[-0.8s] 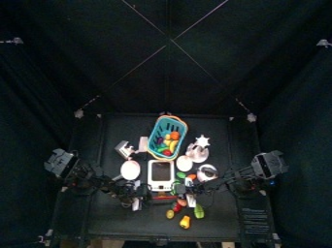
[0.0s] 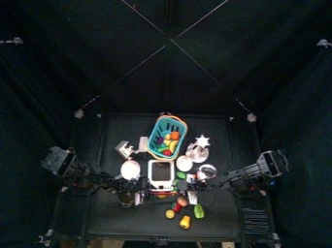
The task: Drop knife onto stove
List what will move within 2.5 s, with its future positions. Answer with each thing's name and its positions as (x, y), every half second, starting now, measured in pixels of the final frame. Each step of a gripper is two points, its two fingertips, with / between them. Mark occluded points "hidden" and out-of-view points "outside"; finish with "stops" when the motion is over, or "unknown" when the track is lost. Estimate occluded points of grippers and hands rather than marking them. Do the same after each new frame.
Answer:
red toy knife: (163, 194) (168, 191) (165, 174) (165, 171) (165, 169) (165, 166)
left gripper: (157, 198)/(157, 191) (147, 186)/(147, 178) (141, 178)/(141, 170) stops
right gripper: (173, 195)/(173, 192) (177, 191)/(177, 188) (173, 177)/(174, 174) (173, 175)/(174, 172) (173, 173)/(174, 171) (173, 171)/(174, 169)

